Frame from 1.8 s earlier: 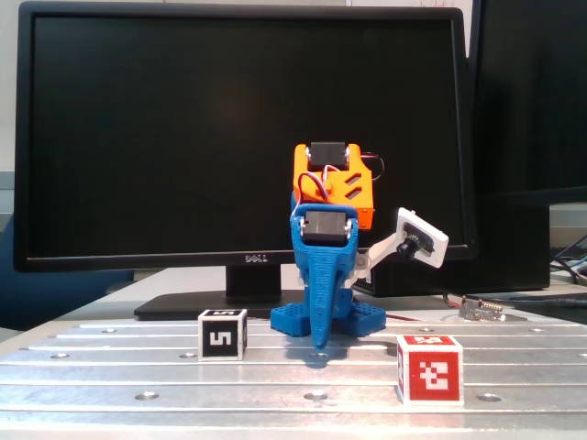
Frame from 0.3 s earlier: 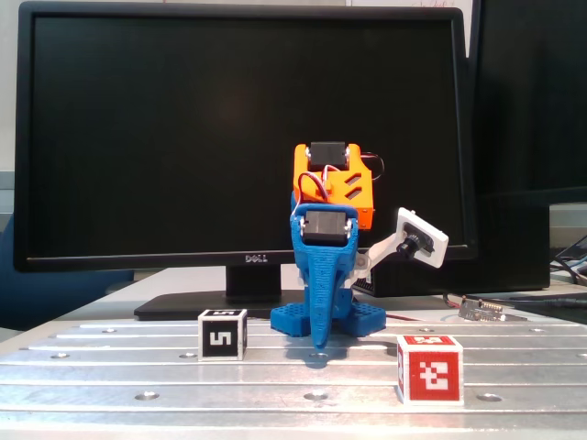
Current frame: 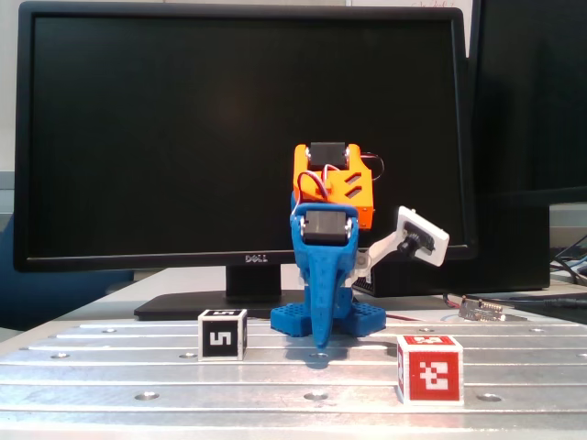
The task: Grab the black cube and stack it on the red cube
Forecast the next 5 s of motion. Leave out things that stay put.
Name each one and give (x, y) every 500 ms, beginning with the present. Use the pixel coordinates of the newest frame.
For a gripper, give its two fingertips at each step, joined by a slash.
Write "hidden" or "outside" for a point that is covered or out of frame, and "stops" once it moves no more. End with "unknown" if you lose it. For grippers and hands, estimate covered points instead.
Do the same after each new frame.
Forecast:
blue robot gripper: (321, 346)/(321, 343) (320, 344)/(321, 340) (315, 337)/(317, 334) (301, 306)/(304, 303) (270, 287)/(277, 287) (239, 287)/(249, 291) (233, 294)/(257, 294) (194, 289)/(251, 293) (168, 290)/(249, 299) (165, 305)/(255, 316) (171, 327)/(261, 339)

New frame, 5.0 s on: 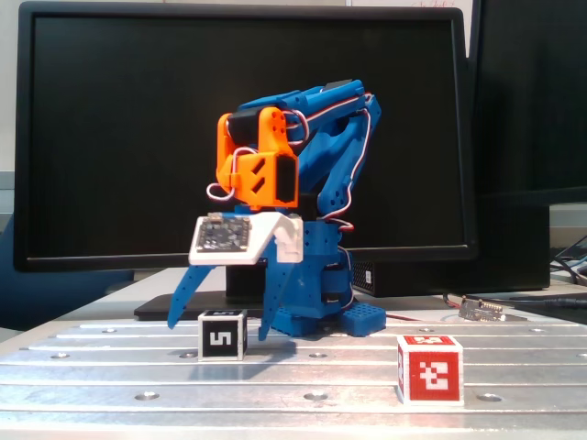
black cube with white markers: (222, 335) (222, 335) (222, 335) (222, 335) (223, 335) (225, 335) (229, 334) (235, 319) (253, 284) (289, 254) (337, 247)
blue robot gripper: (171, 327)/(261, 339) (166, 331)/(257, 346) (164, 330)/(254, 346) (164, 330)/(254, 346) (175, 335)/(255, 346) (190, 340)/(255, 347) (201, 344)/(256, 347) (208, 333)/(260, 335) (225, 301)/(278, 303) (257, 269)/(310, 269) (299, 267)/(351, 256)

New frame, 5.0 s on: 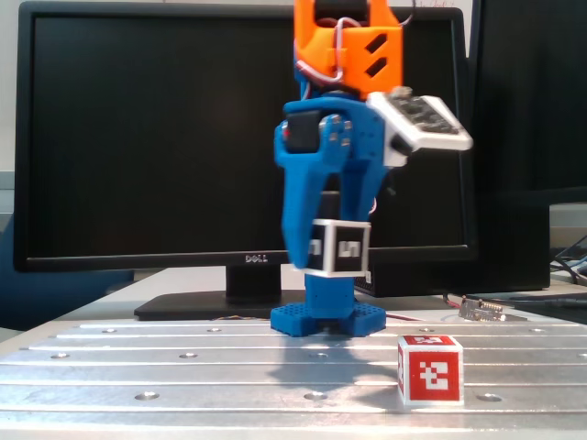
black cube with white markers: (337, 247) (384, 265) (447, 272) (437, 285) (427, 298) (426, 307) (430, 310) stops
blue robot gripper: (299, 267)/(351, 256) (369, 287)/(386, 273) (447, 296)/(431, 280) (435, 309)/(424, 293) (422, 323)/(416, 305) (419, 332)/(415, 314) (423, 335)/(418, 317) (426, 339)/(419, 320) (427, 344)/(418, 324) (426, 337)/(416, 319) (408, 279)/(404, 275)

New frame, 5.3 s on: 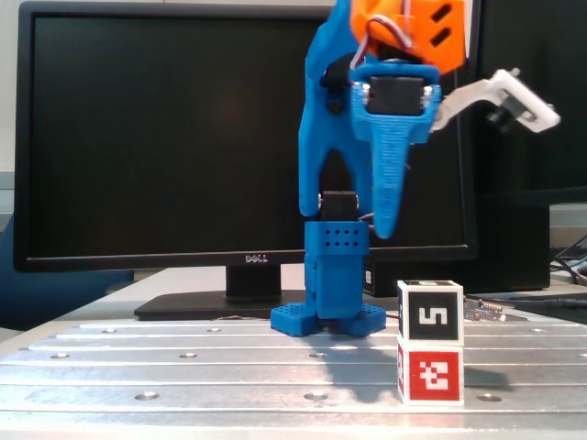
blue robot gripper: (383, 237)/(385, 232) (338, 238)/(342, 230) (331, 246)/(336, 239) (329, 277)/(332, 271) (327, 296)/(330, 291) (326, 311)/(328, 307) (326, 328)/(327, 324) (326, 342)/(326, 339) stops

